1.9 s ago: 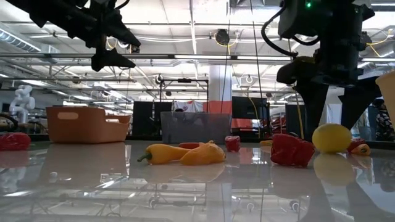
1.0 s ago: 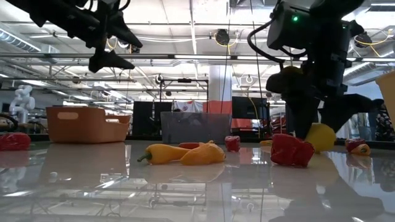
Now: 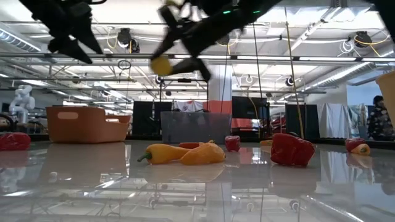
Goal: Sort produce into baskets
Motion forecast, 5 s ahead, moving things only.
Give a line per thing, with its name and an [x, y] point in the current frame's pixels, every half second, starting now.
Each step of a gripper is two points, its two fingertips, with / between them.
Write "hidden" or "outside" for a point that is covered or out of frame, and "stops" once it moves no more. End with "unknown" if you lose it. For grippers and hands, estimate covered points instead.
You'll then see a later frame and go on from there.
yellow lemon: [161, 65] [114, 81] [108, 89] hidden hidden hidden hidden hidden hidden hidden hidden
robot's left gripper: [92, 63]/[102, 55] [81, 69]/[89, 64] [80, 70]/[88, 64] [79, 71]/[86, 63] [97, 65]/[102, 53] [142, 65]/[145, 46] [187, 84]/[195, 68] [195, 125]/[195, 128] [194, 139]/[191, 145] [192, 145]/[189, 149] [189, 147]/[186, 150]
robot's right gripper: [148, 61]/[159, 74] [102, 75]/[113, 86] [99, 79]/[113, 91] [112, 70]/[126, 86] [191, 66]/[206, 75] [242, 35]/[248, 42] [301, 38]/[297, 56] [304, 22]/[302, 51] [293, 30]/[297, 59] [292, 36]/[296, 64] [290, 38]/[292, 63]

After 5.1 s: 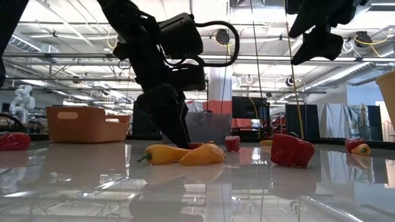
red pepper slice: [193, 146] [193, 146] [193, 146] [197, 116] [198, 98] hidden hidden hidden hidden hidden hidden
robot's left gripper: [186, 149]/[183, 153] [183, 152]/[181, 155] [181, 153]/[180, 154] [193, 120]/[193, 120] [195, 94]/[196, 94] [184, 101]/[187, 101] [165, 76]/[167, 70] [91, 54]/[83, 42] [9, 107]/outside [17, 128]/outside [10, 148]/outside
robot's right gripper: [290, 38]/[292, 63] [291, 37]/[293, 64] [290, 37]/[293, 64] [291, 38]/[293, 64] [281, 35]/[288, 62] [277, 31]/[285, 59] [271, 37]/[279, 61] [253, 34]/[261, 56] [243, 40]/[252, 61] [240, 43]/[249, 64] [238, 45]/[248, 65]

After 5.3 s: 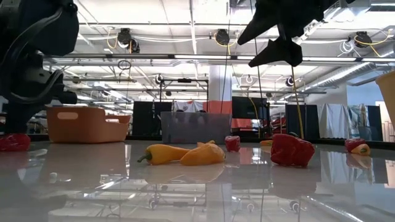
red-orange pepper slice: hidden hidden [112, 102] [183, 72] hidden hidden hidden hidden hidden hidden hidden
robot's left gripper: [8, 150]/outside [13, 144]/[12, 144] [118, 105]/[117, 105] [183, 82]/[184, 82] [185, 88]/[186, 87] [180, 82]/[186, 79] [164, 28]/[165, 17] [161, 19]/[163, 6] [160, 22]/[163, 10] stops
robot's right gripper: [238, 44]/[248, 65] [238, 44]/[249, 65] [240, 41]/[251, 66] [239, 43]/[252, 67] [240, 44]/[250, 67] [241, 44]/[250, 67] [269, 97]/[279, 101] [267, 135]/[279, 134] [266, 141]/[277, 140] [265, 141]/[275, 140] [267, 141]/[274, 140]

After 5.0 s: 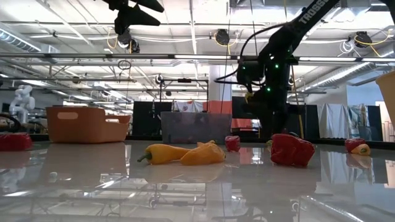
yellow pepper slice: [272, 144] [273, 144] [245, 105] [218, 100] [210, 139] [210, 139] [210, 139] [210, 139] hidden [210, 139] [210, 139]
orange pepper half: [203, 155] [203, 155] [203, 155] [203, 155] [203, 155] [203, 155] [203, 155] [203, 155] [203, 155] [206, 156] [191, 113]
large red bell pepper: [292, 150] [292, 150] [292, 150] [292, 150] [292, 150] [292, 150] [292, 150] [292, 150] [292, 150] [329, 151] [339, 151]
robot's left gripper: [160, 23]/[163, 10] [160, 19]/[163, 6] [155, 25]/[157, 12] [147, 35]/[149, 23] [146, 31]/[147, 18] [145, 29]/[145, 16] [145, 29]/[142, 19] [144, 27]/[139, 17] [140, 32]/[134, 22] stops
robot's right gripper: [267, 141]/[274, 140] [273, 147]/[274, 147] [244, 106]/[244, 106] [211, 94]/[211, 94] [208, 93]/[213, 99] [197, 74]/[202, 85] [215, 0]/[210, 27] [198, 50]/[190, 67] [199, 128]/[191, 131] [227, 163]/[216, 160] [206, 116]/[205, 116]

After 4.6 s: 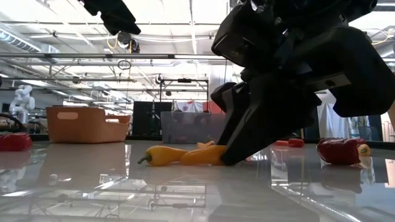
orange pepper half: [206, 156] [187, 102] [180, 92] [181, 112] [182, 131] [183, 139] stops
small orange pepper piece: [361, 150] [361, 150] [361, 150] [361, 150] [361, 150] [361, 150] [361, 150] [359, 149] [346, 142] [334, 135] [272, 103]
robot's left gripper: [140, 32]/[135, 21] [139, 32]/[135, 22] [133, 39]/[129, 28] [130, 46]/[129, 36] [150, 27]/[153, 15] [151, 34]/[156, 25] [171, 49]/[177, 40] [182, 57]/[187, 47] [182, 57]/[187, 47] [182, 57]/[187, 47] [182, 53]/[187, 42]
robot's right gripper: [226, 163]/[218, 161] [205, 103]/[203, 103] [186, 84]/[187, 84] [205, 98]/[207, 99] [226, 102]/[231, 103] [285, 91]/[292, 93] [341, 106]/[353, 109] [353, 119]/[367, 120] [358, 151]/[372, 150] [351, 150]/[352, 150] [261, 100]/[261, 100]

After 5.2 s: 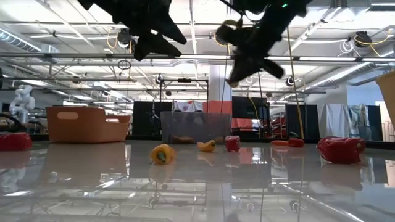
red pepper piece: hidden hidden hidden hidden hidden hidden hidden [3, 113] [99, 76] [150, 80] [177, 93]
robot's left gripper: [181, 53]/[185, 41] [176, 62]/[181, 50] [168, 67]/[174, 54] [79, 101]/[82, 93] outside outside outside outside [97, 77]/[98, 76] [161, 74]/[161, 74] [183, 94]/[183, 93]
robot's right gripper: [230, 85]/[230, 85] [220, 82]/[222, 83] [211, 88]/[216, 91] [200, 72]/[204, 79] [196, 60]/[199, 69] [196, 61]/[200, 69] [194, 57]/[197, 66] [215, 82]/[219, 88] [219, 86]/[223, 92] stops

